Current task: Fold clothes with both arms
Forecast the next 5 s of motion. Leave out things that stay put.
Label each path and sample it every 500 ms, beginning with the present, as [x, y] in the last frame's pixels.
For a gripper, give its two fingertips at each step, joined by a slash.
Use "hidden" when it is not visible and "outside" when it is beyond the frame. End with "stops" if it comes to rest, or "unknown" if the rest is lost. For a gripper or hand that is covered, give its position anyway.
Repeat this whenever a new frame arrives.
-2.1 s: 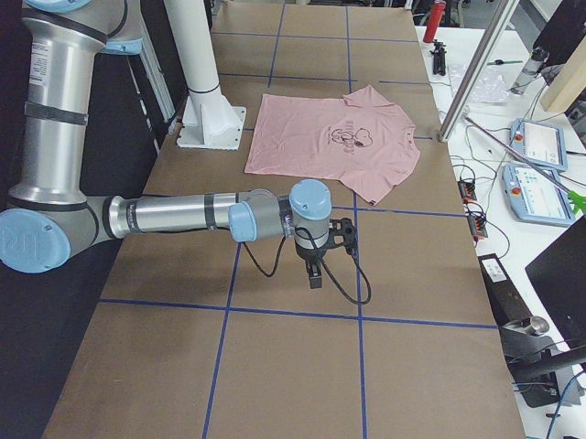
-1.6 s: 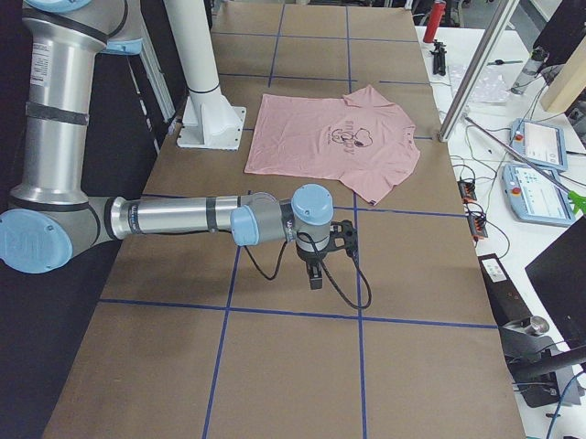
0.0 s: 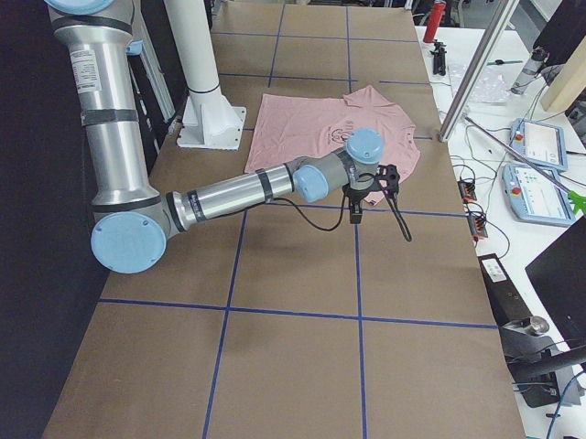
robot's right gripper: [351, 193]/[353, 220] [383, 177]/[380, 200] [387, 175]/[382, 195] [385, 187]/[381, 202] [384, 193]/[379, 207] [381, 195]/[377, 208] [379, 198]/[376, 207] [376, 200]/[376, 201] [375, 176]/[374, 176] [379, 166]/[379, 166] [380, 158]/[377, 166]

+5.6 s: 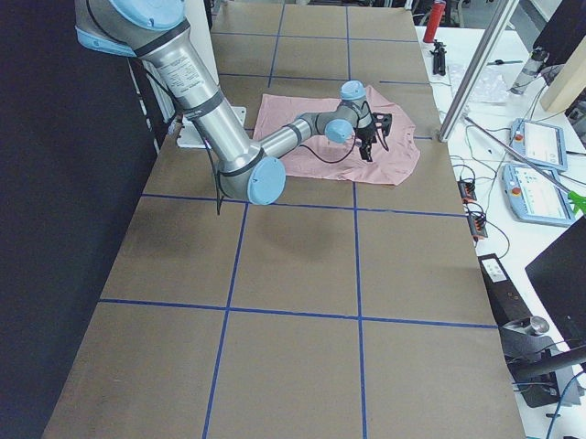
robot's left gripper: [338, 3]/[333, 1] [353, 43]/[350, 46] [372, 68]/[370, 75] [376, 78]/[374, 84] [373, 85]/[371, 89] [372, 88]/[372, 88] [372, 93]/[372, 93] [373, 112]/[373, 112] [378, 115]/[378, 115] [377, 113]/[378, 115] [351, 105]/[352, 106]
robot's right gripper: [373, 141]/[369, 159] [358, 133]/[354, 153] [342, 130]/[337, 151] [339, 130]/[335, 152] [339, 129]/[334, 151] [339, 129]/[334, 151] [338, 130]/[334, 151] [337, 131]/[333, 152] [337, 131]/[332, 152] [334, 128]/[330, 150] [300, 127]/[291, 146]

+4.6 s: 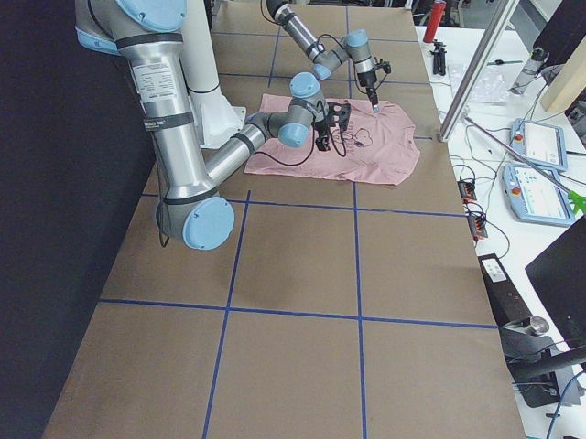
robot's left gripper: [375, 112]/[376, 114] [350, 105]/[351, 106] [347, 104]/[348, 105] [346, 104]/[347, 105] [346, 104]/[347, 105] [346, 104]/[347, 105] [345, 104]/[347, 105] [345, 104]/[346, 105] [344, 104]/[346, 105] [318, 98]/[320, 99] [284, 94]/[287, 98]
robot's right gripper: [333, 128]/[328, 149] [295, 129]/[286, 147] [271, 143]/[261, 157] [262, 153]/[252, 165] [259, 159]/[250, 169] [256, 166]/[248, 175] [254, 165]/[244, 175] [249, 168]/[245, 172] [248, 167]/[248, 167] [249, 161]/[249, 161] [249, 159]/[249, 160]

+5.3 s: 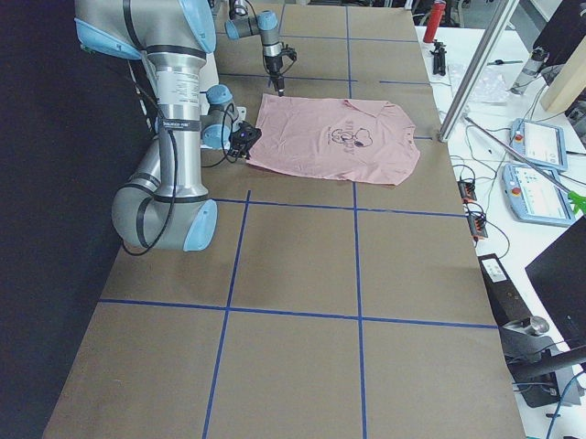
pink T-shirt: [333, 140] [333, 140] [333, 140] [331, 139] [328, 138] [325, 136] [332, 137] [340, 137] [347, 136] [353, 135] [356, 136]
robot's left gripper: [275, 94]/[279, 99] [266, 95]/[270, 100] [264, 95]/[268, 100] [265, 97]/[267, 100] [265, 98]/[265, 98] [256, 89]/[256, 90] [260, 79]/[260, 79] [302, 81]/[303, 81] [334, 79]/[334, 79] [348, 81]/[348, 81] [370, 88]/[370, 88]
robot's right gripper: [249, 158]/[249, 159] [249, 158]/[249, 158] [250, 158]/[249, 158] [250, 158]/[250, 158] [250, 158]/[250, 158] [246, 155]/[245, 156] [259, 146]/[259, 146] [312, 144]/[312, 144] [356, 152]/[356, 152] [377, 157]/[377, 157] [388, 167]/[388, 167]

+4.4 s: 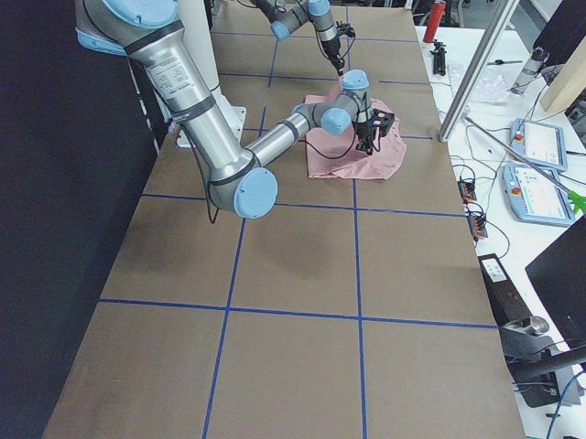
robot's left gripper: [345, 79]/[345, 79] [367, 88]/[367, 88] [376, 85]/[376, 85] [378, 88]/[378, 88] [378, 90]/[379, 90] [368, 85]/[376, 89] [360, 83]/[367, 84] stops
robot's right gripper: [374, 155]/[374, 155] [387, 165]/[387, 166] [389, 168]/[389, 168] [386, 168]/[386, 168] [386, 163]/[383, 170] [382, 150]/[376, 166] [349, 147]/[341, 164] [340, 151]/[329, 166] [333, 162]/[322, 174] [327, 163]/[317, 175] [325, 165]/[317, 175]

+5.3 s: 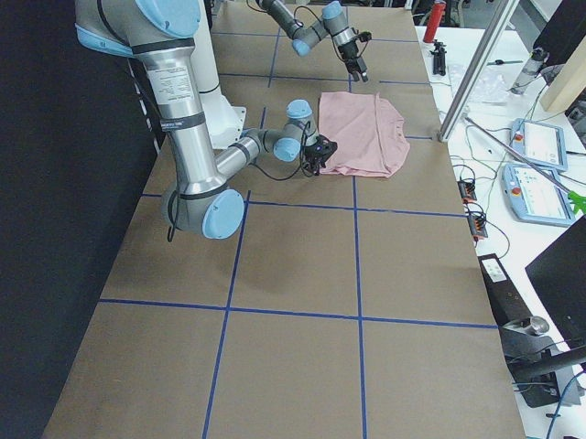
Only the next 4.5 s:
pink T-shirt: [362, 135] [360, 137] [358, 138] [339, 144] [315, 152] [311, 153] [307, 155] stops
robot's left gripper: [359, 84]/[366, 84] [359, 83]/[366, 83] [358, 83]/[366, 83] [358, 83]/[366, 82] [357, 83]/[365, 81] [344, 87]/[352, 86] [311, 97]/[319, 101] [305, 100]/[312, 107] [303, 104]/[310, 111] [306, 109]/[307, 109]
robot's right gripper: [324, 168]/[318, 175] [320, 171]/[320, 171] [317, 170]/[317, 170] [295, 166]/[295, 166] [250, 155]/[250, 155] [246, 151]/[240, 157] [281, 128]/[264, 144] [294, 134]/[277, 150] stops

